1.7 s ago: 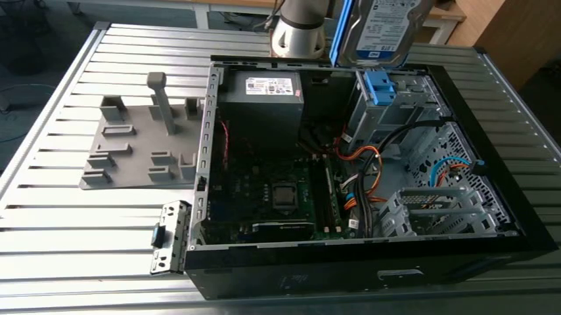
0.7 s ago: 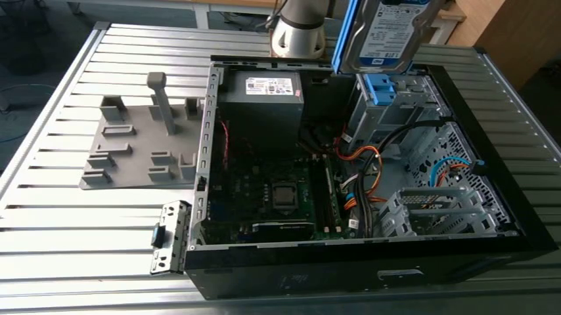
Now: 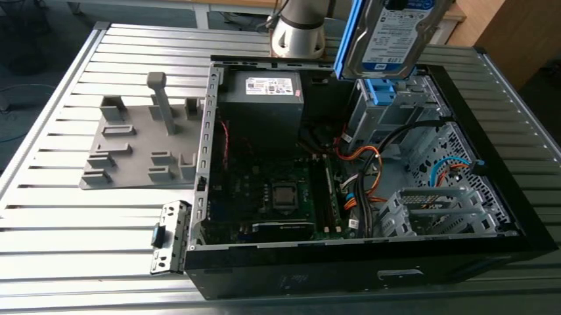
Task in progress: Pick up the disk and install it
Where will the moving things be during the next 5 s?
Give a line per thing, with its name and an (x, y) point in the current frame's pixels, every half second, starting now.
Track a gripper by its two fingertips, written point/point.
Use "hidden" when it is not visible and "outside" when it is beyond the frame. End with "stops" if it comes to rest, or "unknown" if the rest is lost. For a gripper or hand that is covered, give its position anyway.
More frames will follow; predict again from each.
hard disk in blue caddy: (398, 20) (400, 23) (402, 27) (404, 29) (406, 32) (407, 35) (409, 38) (411, 40) (412, 43) (414, 45) (417, 48)
black two-finger gripper: (395, 7)/(392, 0) (398, 10)/(394, 2) (400, 13)/(396, 5) (402, 17)/(398, 7) (404, 20)/(400, 10) (406, 23)/(402, 13) (408, 26)/(404, 16) (410, 28)/(406, 19) (412, 31)/(408, 22) (414, 34)/(410, 25) (417, 38)/(413, 28)

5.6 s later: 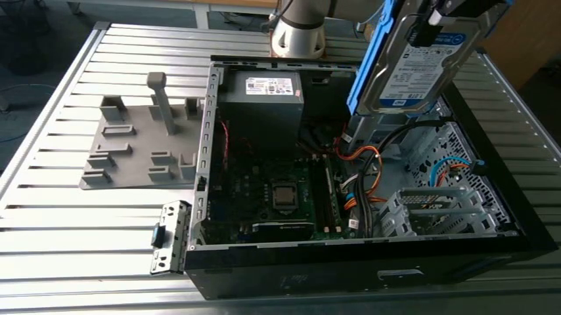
hard disk in blue caddy: (420, 53) (423, 58) (426, 62) (429, 66) (432, 70) (435, 74) (438, 79) (440, 82) (443, 86) (445, 89) (447, 94)
black two-finger gripper: (421, 44)/(416, 34) (424, 49)/(420, 40) (427, 54)/(423, 45) (430, 59)/(426, 49) (433, 63)/(428, 54) (436, 68)/(431, 58) (439, 73)/(435, 63) (441, 78)/(437, 67) (444, 82)/(440, 72) (447, 87)/(443, 76) (450, 92)/(446, 81)

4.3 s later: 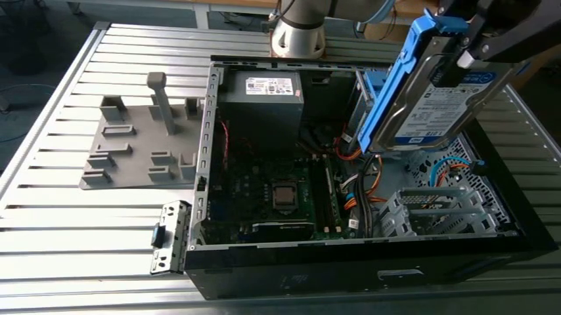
hard disk in blue caddy: (444, 88) (447, 92) (449, 96) (451, 101) (453, 103) (455, 105) (456, 108) (456, 109) (457, 110) stops
black two-finger gripper: (446, 85)/(442, 74) (449, 90)/(445, 79) (452, 94)/(447, 84) (455, 99)/(450, 88) (457, 102)/(452, 91) (459, 105)/(453, 94) (460, 108)/(455, 97) (461, 109)/(455, 98) (461, 111)/(456, 100) (461, 111)/(456, 100) (461, 116)/(455, 104)

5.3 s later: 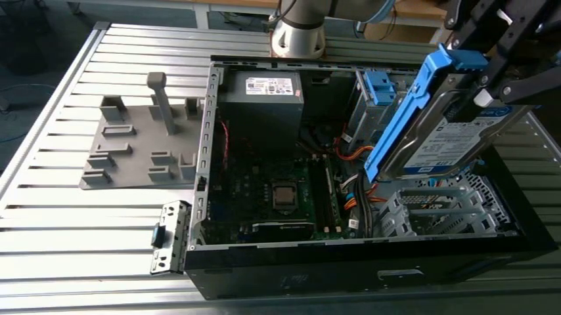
hard disk in blue caddy: (456, 117) (454, 119) (453, 120) (452, 121) (456, 124) (462, 129) (469, 134) (477, 141) (483, 147) (486, 152) (488, 155)
black two-finger gripper: (460, 119)/(455, 108) (458, 122)/(453, 110) (456, 124)/(451, 113) (454, 126)/(449, 115) (458, 130)/(453, 119) (467, 135)/(461, 124) (475, 140)/(470, 128) (484, 147)/(478, 135) (491, 154)/(485, 141) (495, 159)/(489, 147) (498, 162)/(492, 149)

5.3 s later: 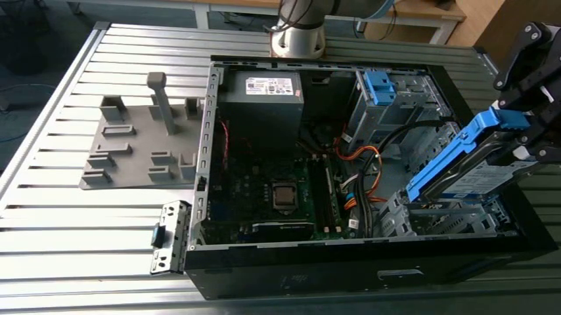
hard disk in blue caddy: (489, 156) (489, 156) (488, 157) (487, 158) (485, 160) (483, 162) (481, 165) (478, 167) (476, 169) (473, 172) (472, 173)
black two-finger gripper: (500, 163)/(494, 151) (500, 163)/(494, 151) (499, 164)/(493, 151) (497, 165)/(491, 153) (495, 167)/(489, 155) (493, 169)/(487, 157) (490, 172)/(484, 160) (486, 174)/(481, 162) (483, 177)/(477, 165) (479, 180)/(474, 167) (478, 181)/(473, 169)

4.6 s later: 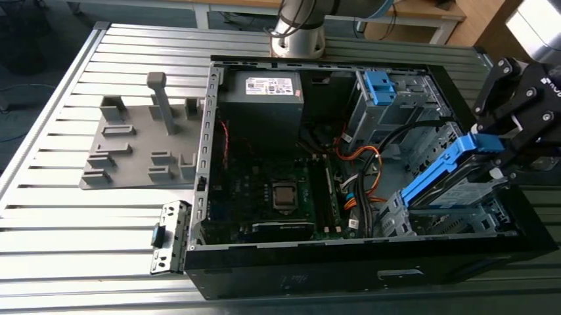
hard disk in blue caddy: (472, 172) (472, 173) (470, 174) (469, 175) (468, 176) (467, 177) (466, 178) (465, 179) (464, 179) (459, 184) (447, 196)
black two-finger gripper: (479, 180)/(473, 168) (478, 181)/(473, 169) (477, 182)/(471, 169) (476, 182)/(470, 170) (474, 184)/(469, 171) (473, 184)/(468, 172) (472, 185)/(467, 173) (471, 186)/(465, 174) (469, 187)/(464, 175) (470, 189)/(459, 167) (469, 189)/(456, 164)

